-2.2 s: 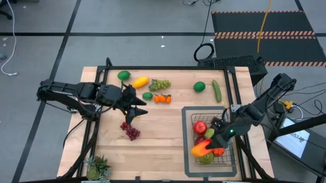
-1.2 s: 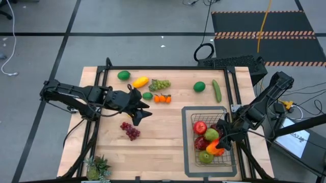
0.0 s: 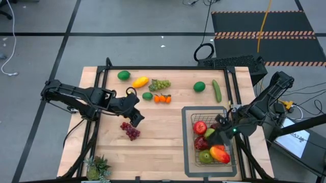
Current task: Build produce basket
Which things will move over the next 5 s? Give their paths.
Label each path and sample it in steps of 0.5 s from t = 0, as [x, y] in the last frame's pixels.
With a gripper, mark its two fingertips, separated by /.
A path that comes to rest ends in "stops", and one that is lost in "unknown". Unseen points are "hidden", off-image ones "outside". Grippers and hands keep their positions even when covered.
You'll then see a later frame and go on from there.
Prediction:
yellow mango: [140, 82] [140, 82] [140, 82] [140, 82] [140, 82] [140, 82] [139, 82] [142, 77] [148, 67] [155, 70] [158, 75]
robot's left gripper: [140, 112]/[144, 117] [134, 107]/[141, 110] [141, 91]/[146, 98] [138, 76]/[143, 86] [134, 77]/[141, 86] [136, 78]/[141, 88] [136, 79]/[141, 87] [137, 76]/[141, 82] [145, 68]/[150, 72] [152, 73]/[158, 72] [158, 81]/[163, 78]
robot's right gripper: [206, 144]/[206, 139] [201, 114]/[200, 110] [209, 106]/[208, 98] [207, 92]/[210, 87] [205, 89]/[209, 85] [204, 89]/[208, 85] [203, 89]/[207, 86] [203, 90]/[207, 86] [202, 92]/[206, 87] [201, 99]/[203, 93] [202, 102]/[202, 97]

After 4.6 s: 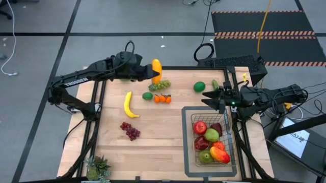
yellow mango: [156, 71] [159, 75] [162, 78] [166, 73] [166, 75] [160, 88] [162, 98] [166, 104] [171, 103] [174, 103] [182, 107]
robot's left gripper: [154, 75]/[159, 74] [158, 83]/[163, 79] [161, 81]/[165, 81] [165, 69]/[167, 80] [165, 68]/[167, 79] [155, 90]/[158, 98] [156, 101]/[157, 109] [165, 103]/[166, 112] [171, 103]/[172, 112] [171, 103]/[172, 111] [163, 100]/[167, 113]
robot's right gripper: [202, 100]/[202, 94] [202, 103]/[202, 97] [202, 102]/[202, 98] [200, 97]/[200, 97] [192, 95]/[192, 97] [185, 95]/[185, 92] [176, 105]/[178, 94] [173, 105]/[174, 94] [171, 107]/[171, 97] [172, 106]/[172, 98] [177, 105]/[177, 98]

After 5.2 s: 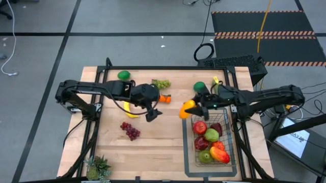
yellow mango: [187, 109] [205, 117] [211, 121] [218, 124] [218, 126] [217, 127] [215, 128] [214, 127] stops
robot's left gripper: [158, 100]/[162, 113] [156, 99]/[160, 109] [156, 100]/[160, 107] [165, 107]/[166, 110] [165, 112]/[166, 115] [162, 118]/[162, 121] [143, 107]/[146, 113] [139, 95]/[144, 100] [127, 107]/[135, 108] [121, 109]/[132, 109] [126, 108]/[133, 109]
robot's right gripper: [184, 110]/[183, 104] [201, 117]/[202, 114] [207, 120]/[209, 118] [212, 123]/[217, 121] [212, 126]/[216, 122] [211, 128]/[215, 122] [209, 127]/[214, 123] [205, 122]/[208, 118] [215, 121]/[215, 119] [203, 112]/[203, 110] [196, 98]/[195, 98]

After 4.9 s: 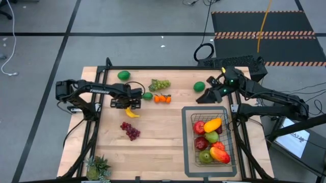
yellow banana: [129, 106] [131, 107] [142, 105] [153, 103] [158, 106] [164, 108] [168, 108] [168, 107] [179, 114] [196, 134] [210, 146]
robot's left gripper: [124, 108]/[132, 109] [129, 107]/[133, 108] [140, 101]/[144, 104] [148, 103]/[151, 106] [156, 107]/[157, 111] [160, 108]/[162, 111] [165, 107]/[167, 111] [165, 107]/[168, 113] [157, 99]/[159, 108] [140, 99]/[144, 107] [136, 104]/[141, 111]
robot's right gripper: [198, 102]/[196, 101] [197, 81]/[193, 81] [187, 92]/[185, 91] [173, 102]/[174, 95] [176, 110]/[176, 98] [176, 106]/[176, 95] [177, 106]/[178, 98] [177, 104]/[178, 100] [187, 109]/[188, 105] [205, 125]/[207, 124] [222, 141]/[226, 140]

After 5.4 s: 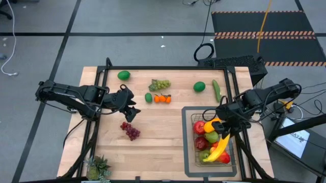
yellow banana: [220, 148] [219, 150] [207, 149] stops
robot's left gripper: [136, 104]/[141, 111] [136, 104]/[141, 111] [136, 105]/[141, 112] [136, 105]/[141, 112] [136, 104]/[141, 110] [135, 96]/[142, 102] [137, 87]/[144, 92] [138, 85]/[145, 90] stops
robot's right gripper: [224, 139]/[229, 138] [221, 142]/[226, 141] [214, 142]/[222, 142] [192, 129]/[196, 131] [186, 104]/[189, 105] [204, 91]/[209, 90] [211, 88]/[218, 87] [213, 89]/[221, 86] [214, 89]/[221, 86] [216, 91]/[221, 89] [218, 92]/[221, 91]

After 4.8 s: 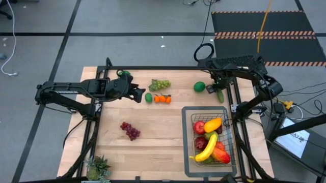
green cucumber: [219, 91] [223, 94] [228, 89] [226, 88] [224, 86] [218, 96] [214, 108] [216, 115] [217, 117] [217, 119] [216, 120]
robot's left gripper: [139, 85]/[146, 89] [142, 87]/[148, 92] [142, 91]/[148, 97] [143, 96]/[148, 102] [143, 97]/[148, 103] [143, 97]/[148, 102] [145, 97]/[150, 101] [150, 99]/[156, 104] [156, 98]/[162, 102] stops
robot's right gripper: [217, 91]/[221, 90] [221, 94]/[225, 92] [225, 89]/[230, 88] [227, 80]/[230, 80] [222, 83]/[225, 83] [215, 98]/[217, 95] [213, 111]/[214, 106] [215, 118]/[215, 114] [216, 120]/[216, 116] [216, 122]/[215, 117] [215, 123]/[214, 118]

